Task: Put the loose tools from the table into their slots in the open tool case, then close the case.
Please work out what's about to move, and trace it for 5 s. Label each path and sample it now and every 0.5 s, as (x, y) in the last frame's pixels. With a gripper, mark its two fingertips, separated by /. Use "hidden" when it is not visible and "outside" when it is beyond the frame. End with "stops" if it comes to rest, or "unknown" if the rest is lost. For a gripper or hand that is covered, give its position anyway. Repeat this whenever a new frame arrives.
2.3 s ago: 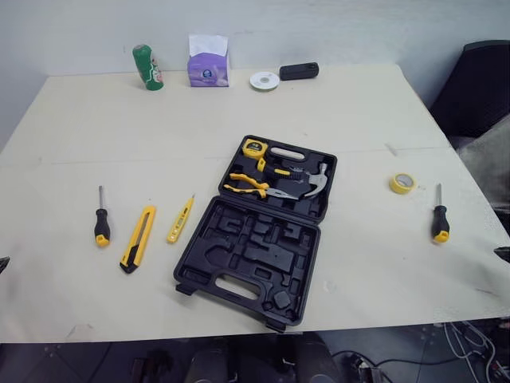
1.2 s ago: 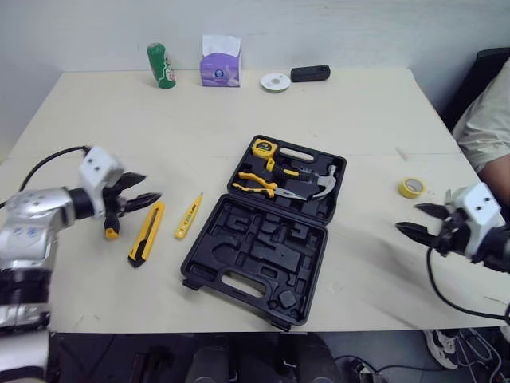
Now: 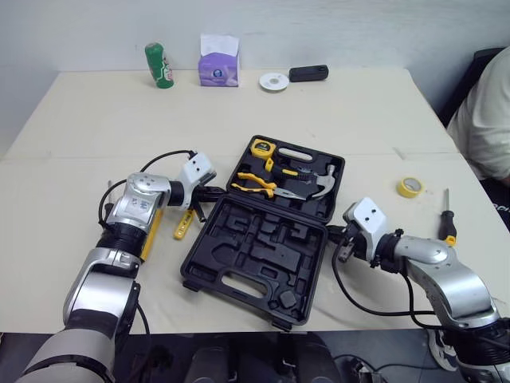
black plastic tool case: (265, 232) (271, 241) (274, 247) (275, 248) (274, 248) (273, 248) (273, 248) (274, 248) (276, 249) stops
black and yellow flathead screwdriver: (110, 214) (107, 216) (108, 216) (111, 215) (111, 215) (109, 217) (110, 216) (111, 215) (126, 203) (145, 188) (180, 186)
left gripper: (226, 190)/(226, 195) (219, 216)/(218, 222) (216, 226)/(216, 232) (181, 232)/(184, 239) (81, 255)/(84, 259) (36, 265)/(38, 267) (53, 244)/(69, 243) (73, 218)/(107, 213) (103, 201)/(131, 200) (136, 187)/(151, 192) (182, 186)/(186, 196)
right gripper: (325, 233)/(327, 227) (323, 231)/(325, 226) (322, 231)/(323, 226) (359, 229)/(363, 221) (448, 242)/(452, 236) (492, 242)/(495, 240) (431, 223)/(440, 210) (345, 203)/(363, 174) (315, 208)/(329, 172) (299, 220)/(306, 179) (296, 239)/(299, 197)

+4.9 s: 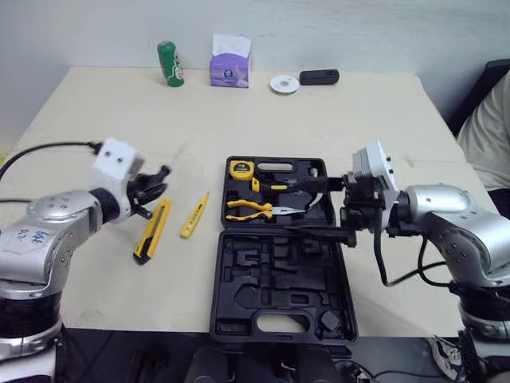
black and yellow flathead screwdriver: (159, 176) (246, 222) (257, 239) (260, 242) (259, 242) (258, 242) (258, 243) (259, 244) (260, 245) (261, 245) (257, 245)
left gripper: (162, 176)/(167, 186) (245, 219)/(245, 232) (253, 235)/(252, 248) (259, 233)/(257, 248) (258, 212)/(259, 234) (259, 222)/(260, 233) (260, 237)/(260, 241) (261, 241)/(261, 245) (264, 242)/(263, 246) (265, 243)/(264, 246) (249, 235)/(248, 239)
right gripper: (285, 229)/(287, 185) (329, 271)/(339, 233) (336, 275)/(351, 238) (335, 277)/(349, 240) (330, 272)/(343, 234) (323, 269)/(337, 231) (320, 271)/(334, 234) (320, 277)/(335, 241) (323, 279)/(337, 244) (322, 278)/(337, 243) (336, 268)/(353, 235)

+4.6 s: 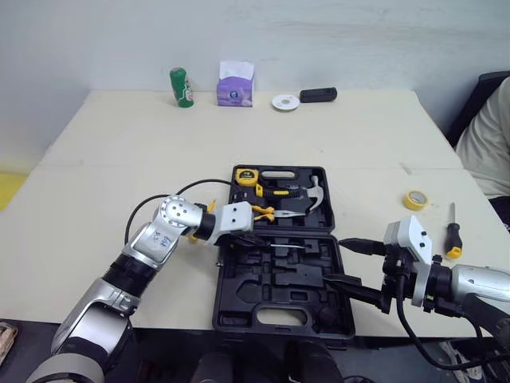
black plastic tool case: (283, 251) (278, 250) (281, 250) (281, 250) (278, 248) (275, 247) (272, 246) (266, 246) (278, 246) stops
black and yellow flathead screwdriver: (261, 245) (256, 244) (258, 244) (259, 244) (255, 242) (253, 240) (250, 240) (244, 241) (254, 241) stops
black and yellow Phillips screwdriver: (453, 235) (453, 233) (458, 235) (461, 233) (457, 229) (453, 225) (422, 211) (350, 180) (293, 232) (300, 247) (303, 256)
yellow voltage tester pen: (202, 222) hidden (198, 219) (196, 219) (193, 219) (192, 218) (188, 219) (181, 222) (193, 217) stops
yellow utility knife: hidden (152, 236) (155, 235) (154, 235) (152, 235) (150, 235) (147, 236) (139, 240) (151, 232) stops
left gripper: (265, 243)/(264, 246) (245, 233)/(244, 238) (144, 223)/(160, 234) (73, 216)/(101, 231) (155, 192)/(172, 221) (261, 173)/(265, 218) (281, 184)/(281, 230) (257, 195)/(260, 237) (223, 233)/(223, 274) (223, 239)/(223, 281) (227, 239)/(227, 282)
right gripper: (322, 278)/(336, 243) (340, 266)/(357, 233) (430, 260)/(452, 233) (491, 254)/(508, 231) (467, 245)/(495, 230) (439, 237)/(473, 232) (411, 222)/(433, 217) (347, 194)/(359, 184) (295, 249)/(299, 229) (305, 260)/(309, 241) (308, 269)/(313, 248)

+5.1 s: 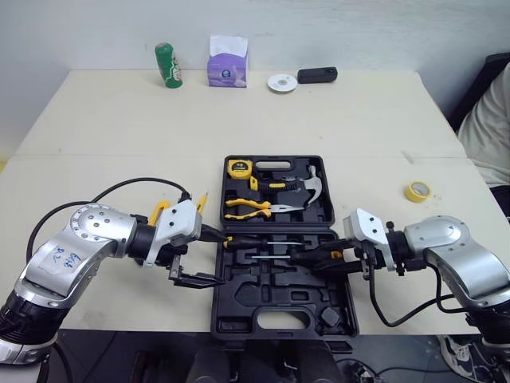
black and yellow Phillips screwdriver: (304, 256) (300, 256) (299, 256) (297, 256) (296, 257) (299, 258) (298, 258) (295, 256) (292, 256) (298, 257) (299, 257)
yellow utility knife: (151, 232) (151, 232) (151, 232) (151, 232) (153, 233) (155, 232) (152, 233) (148, 236) (143, 239) (151, 233) (152, 232)
left gripper: (228, 239)/(227, 282) (229, 236)/(229, 279) (230, 236)/(229, 278) (231, 234)/(231, 277) (232, 234)/(232, 276) (232, 231)/(230, 272) (125, 230)/(141, 255) (23, 243)/(55, 254) (59, 223)/(90, 236) (155, 211)/(186, 223) (183, 221)/(216, 228)
right gripper: (309, 269)/(314, 248) (306, 272)/(310, 246) (288, 264)/(292, 231) (286, 258)/(287, 246) (284, 258)/(285, 253) (288, 258)/(289, 253) (377, 241)/(392, 223) (469, 238)/(489, 219) (433, 223)/(461, 203) (330, 235)/(342, 196) (297, 255)/(307, 211)

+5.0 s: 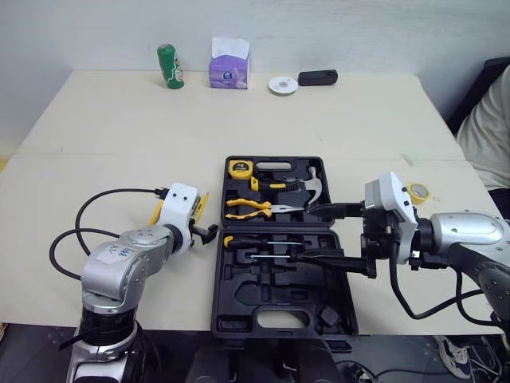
yellow voltage tester pen: (194, 216) (202, 215) (218, 228) (233, 241) (245, 256) (252, 262) (255, 264) (257, 267) (259, 269) (258, 267) (257, 265)
left gripper: (183, 221)/(216, 228) (196, 221)/(207, 224) (212, 228)/(218, 237) (227, 236)/(230, 249) (240, 249)/(240, 262) (248, 256)/(247, 268) (252, 257)/(252, 270) (254, 259)/(256, 274) (256, 261)/(258, 277) (255, 259)/(257, 275) (256, 253)/(255, 273)
right gripper: (297, 255)/(307, 211) (295, 255)/(304, 211) (304, 264)/(314, 221) (314, 273)/(323, 231) (316, 286)/(325, 244) (315, 293)/(325, 251) stops

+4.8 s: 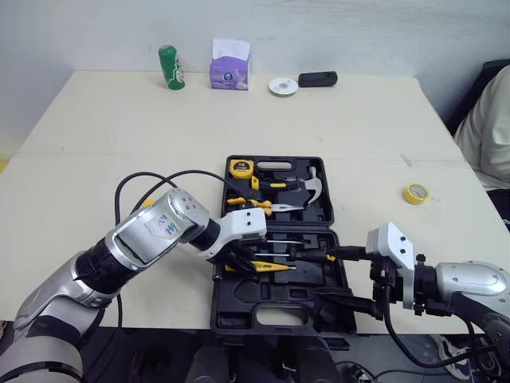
black plastic tool case: (280, 246) (278, 243) (275, 240) (275, 240) (275, 240) (273, 241) (275, 241) (274, 241) (269, 240) (272, 240) (276, 241)
black and yellow flathead screwdriver: (257, 241) (255, 237) (254, 232) (254, 232) (254, 232) (252, 233) (254, 232) (254, 233) (248, 233) (251, 233) (255, 232)
black and yellow Phillips screwdriver: (298, 256) (296, 253) (294, 250) (294, 250) (294, 250) (292, 250) (294, 251) (293, 251) (289, 249) (292, 250) (295, 250)
yellow voltage tester pen: (258, 266) (255, 262) (251, 257) (251, 257) (251, 258) (249, 258) (250, 258) (250, 258) (245, 259) (248, 258) (251, 258)
left gripper: (255, 258)/(257, 274) (257, 245)/(254, 271) (258, 233)/(251, 268) (260, 241)/(256, 261) (261, 250)/(261, 253) (256, 258)/(255, 261) (245, 244)/(243, 249) (92, 260)/(92, 263) (36, 249)/(65, 252) (83, 241)/(118, 240) (130, 238)/(161, 234)
right gripper: (314, 291)/(324, 252) (313, 290)/(324, 251) (312, 289)/(324, 250) (312, 288)/(323, 249) (312, 288)/(323, 248) (314, 288)/(326, 249) (328, 268)/(343, 231) (448, 250)/(462, 224) (462, 231)/(488, 211) (377, 236)/(393, 202) (301, 245)/(303, 198)

